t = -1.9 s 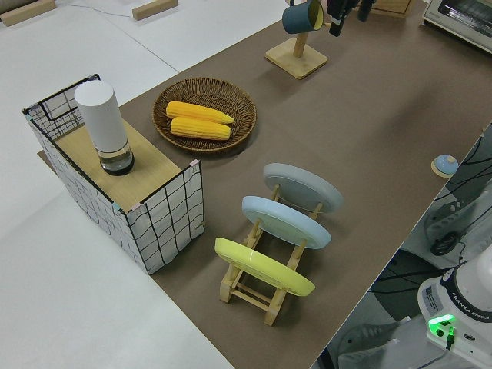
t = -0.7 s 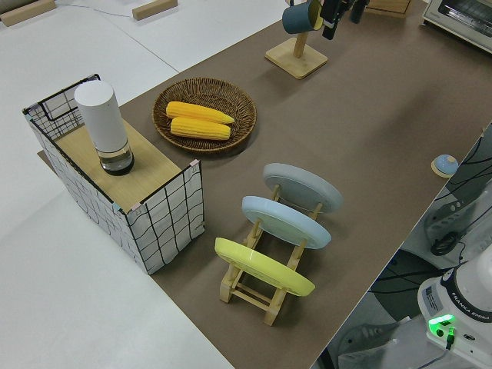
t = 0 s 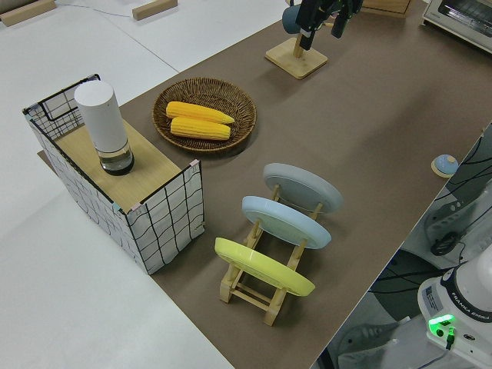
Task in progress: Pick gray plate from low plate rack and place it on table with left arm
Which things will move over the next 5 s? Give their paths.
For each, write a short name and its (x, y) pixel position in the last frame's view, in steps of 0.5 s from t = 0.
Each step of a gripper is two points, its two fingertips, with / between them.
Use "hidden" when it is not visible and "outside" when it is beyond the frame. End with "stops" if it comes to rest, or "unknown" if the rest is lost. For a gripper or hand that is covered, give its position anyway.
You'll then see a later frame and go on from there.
black robot gripper: (304, 48)/(336, 36) (293, 68)/(325, 55) (282, 88)/(314, 73) (273, 108)/(305, 92) (274, 127)/(305, 112) (274, 146)/(305, 132) (273, 159)/(302, 145) (272, 171)/(299, 159) (272, 181)/(296, 170) (277, 175)/(294, 166) (282, 169)/(292, 162)

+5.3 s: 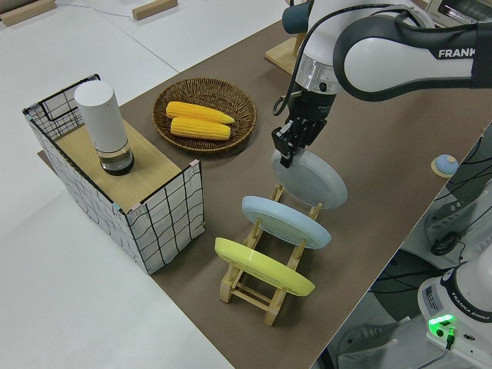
gray plate: (310, 178) (328, 151) (347, 124) (362, 106) (359, 119) (357, 132) (354, 144) (352, 153) (348, 160) (345, 165) (345, 165)
black robot gripper: (285, 165)/(291, 159) (304, 142)/(309, 136) (322, 119)/(327, 112) (336, 103)/(341, 97) (335, 117)/(339, 110) (333, 130)/(338, 124) (330, 142)/(337, 135) (326, 149)/(339, 139) (317, 150)/(337, 136) (306, 140)/(332, 122) (295, 115)/(324, 93)

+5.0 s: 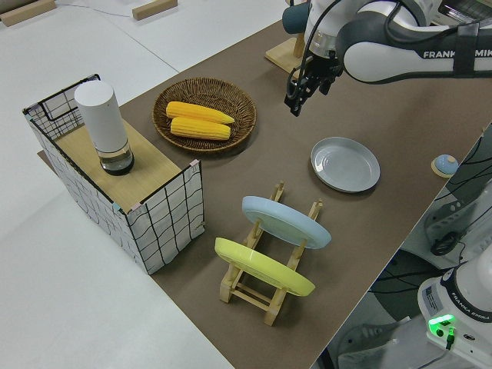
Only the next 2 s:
black robot gripper: (295, 115)/(324, 93) (301, 95)/(330, 75) (307, 75)/(337, 56) (312, 57)/(343, 39) (316, 55)/(346, 37)

